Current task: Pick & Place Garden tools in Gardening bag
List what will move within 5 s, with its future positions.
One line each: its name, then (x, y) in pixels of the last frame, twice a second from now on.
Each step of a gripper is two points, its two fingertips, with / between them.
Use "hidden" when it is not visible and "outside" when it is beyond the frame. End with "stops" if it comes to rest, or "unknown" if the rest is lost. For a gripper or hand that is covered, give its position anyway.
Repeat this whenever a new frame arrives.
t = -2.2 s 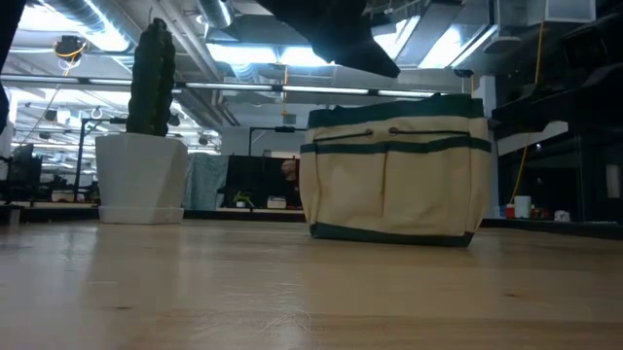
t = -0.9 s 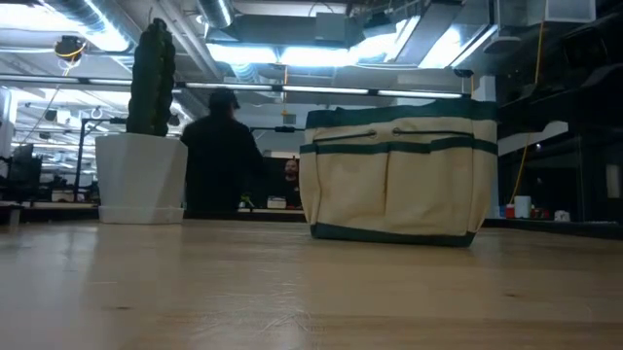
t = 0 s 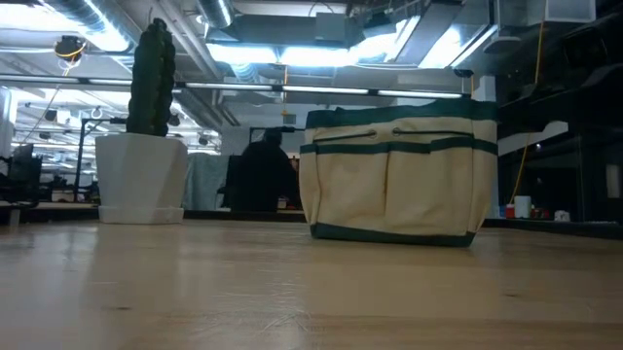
green spray bottle: hidden hidden hidden hidden (4, 117) hidden (27, 112) (118, 83) (242, 35) hidden hidden

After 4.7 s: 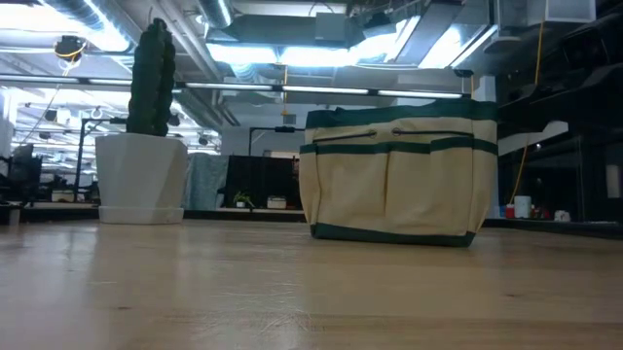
green spray bottle: hidden hidden (413, 2) (404, 4) (427, 13) (450, 21) (436, 21) (430, 23) (429, 24) (443, 21) (471, 15)

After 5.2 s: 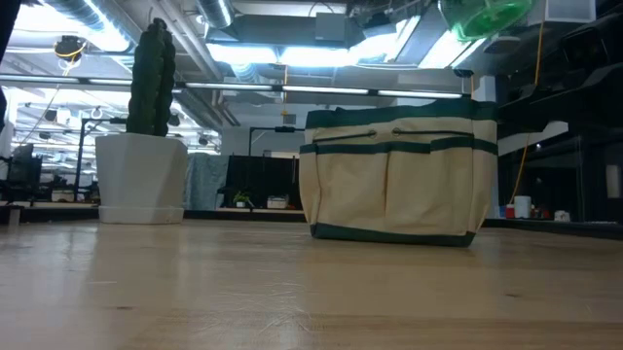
green spray bottle: (483, 12) (420, 28) (393, 59) (381, 92) (366, 120) (369, 124) (374, 115) (360, 123) stops
beige and green gardening bag: (398, 173) (398, 173) (398, 173) (397, 173) (391, 173) (384, 173) stops
left gripper: outside outside outside (389, 29)/(398, 22) (378, 69)/(387, 60) (383, 71)/(395, 53) (392, 52)/(411, 17) (386, 53)/(405, 7) outside outside outside

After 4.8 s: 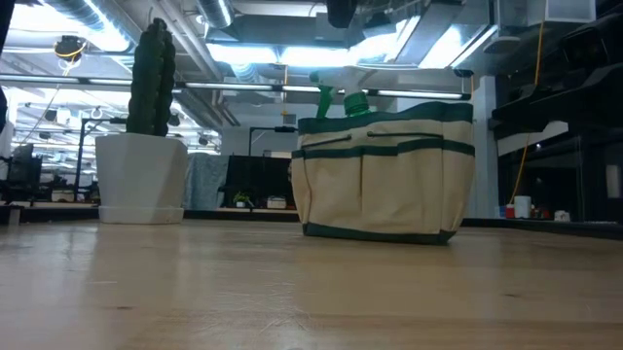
left gripper: outside outside outside outside (349, 34)/(373, 16) (280, 16)/(301, 1) (234, 20)/(259, 2) (203, 28)/(191, 2) (184, 39)/(167, 17) (180, 33)/(162, 10) (180, 33)/(162, 10)

